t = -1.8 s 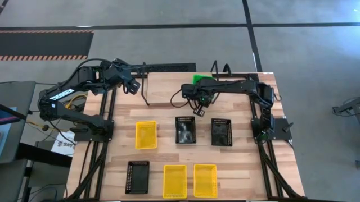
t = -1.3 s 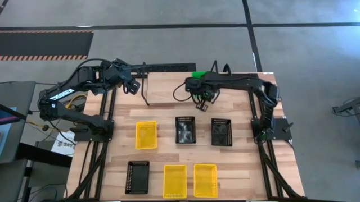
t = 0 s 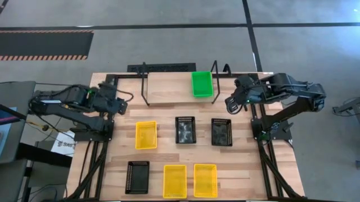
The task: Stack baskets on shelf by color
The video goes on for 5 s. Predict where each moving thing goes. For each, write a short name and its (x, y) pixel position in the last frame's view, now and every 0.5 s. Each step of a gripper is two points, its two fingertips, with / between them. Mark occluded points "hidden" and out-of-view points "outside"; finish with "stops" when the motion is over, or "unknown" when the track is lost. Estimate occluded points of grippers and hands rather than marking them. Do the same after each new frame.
yellow plastic basket: (146, 135) (146, 135) (146, 135) (146, 135) (149, 135) (156, 120) (160, 98) (168, 88) (174, 89) stops
robot's left gripper: (117, 97)/(124, 100) (130, 117)/(136, 118) (134, 131)/(140, 132) (134, 134)/(141, 134) (139, 136)/(144, 137) (146, 122)/(146, 122) (151, 91)/(151, 91) (161, 84)/(161, 84) (165, 87)/(165, 87) (171, 88)/(171, 88) (165, 88)/(165, 88)

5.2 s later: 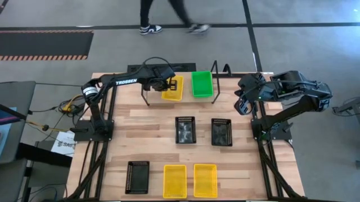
yellow plastic basket: (173, 88) (181, 86) (183, 86) stops
robot's left gripper: (165, 87)/(165, 87) (174, 88)/(174, 88) (174, 87)/(174, 87) (177, 81)/(180, 81) (174, 79)/(178, 80) (152, 76)/(152, 77) (127, 92)/(127, 92) (121, 89)/(121, 89) stops
robot's right gripper: (234, 94)/(235, 93) (234, 94)/(235, 93) (234, 95)/(235, 94) (234, 96)/(234, 95) (234, 96)/(234, 95) (217, 100)/(217, 100) (180, 98)/(180, 98) (176, 94)/(176, 94) stops

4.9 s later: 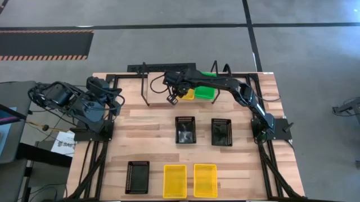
robot's right gripper: (178, 94)/(178, 94) (176, 94)/(176, 94) (177, 95)/(177, 95) (173, 97)/(173, 97) (175, 94)/(175, 94) (178, 90)/(178, 90) (175, 87)/(175, 87) (182, 85)/(182, 85) (186, 82)/(186, 82) stops

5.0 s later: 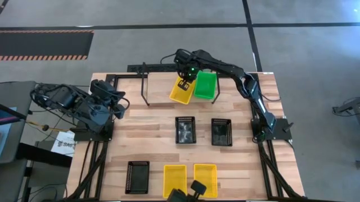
robot's left gripper: (125, 93)/(125, 93) (125, 93)/(125, 93) (125, 93)/(125, 93) (125, 93)/(125, 93) (125, 93)/(125, 93) (126, 93)/(126, 93) (126, 96)/(126, 96) (127, 101)/(127, 101) (131, 105)/(131, 105) stops
robot's right gripper: (186, 82)/(186, 82) (183, 83)/(183, 83) (184, 83)/(184, 83) (185, 79)/(185, 79) (180, 78)/(180, 78) (198, 87)/(198, 87) (210, 126)/(210, 126) (229, 145)/(230, 144) (207, 169)/(209, 168) (213, 183)/(220, 182) (212, 185)/(212, 185)

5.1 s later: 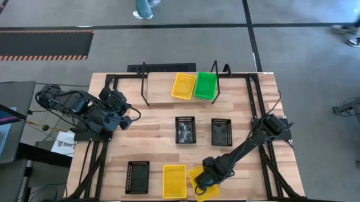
yellow plastic basket: (204, 181) (189, 134) (180, 91) (179, 83) (182, 84) (182, 84) (181, 85) (181, 86) stops
robot's right gripper: (213, 183)/(213, 183) (196, 132)/(196, 132) (185, 82)/(186, 82) (183, 89)/(183, 89) (190, 90)/(191, 90) (190, 87)/(190, 87) (189, 88)/(189, 88) (187, 88)/(190, 89) (186, 87)/(190, 87) (171, 94)/(174, 93) (176, 106)/(176, 105)

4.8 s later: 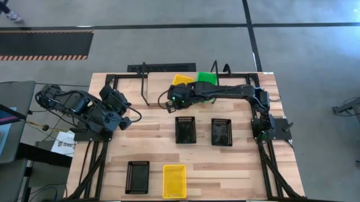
robot's right gripper: (177, 104)/(178, 104) (173, 105)/(173, 105) (172, 106)/(172, 106) (176, 112)/(176, 112) (178, 104)/(178, 104) (175, 102)/(175, 102) (177, 108)/(177, 108) (180, 103)/(180, 103) (184, 100)/(184, 100) (185, 104)/(185, 104) (203, 125)/(204, 124)

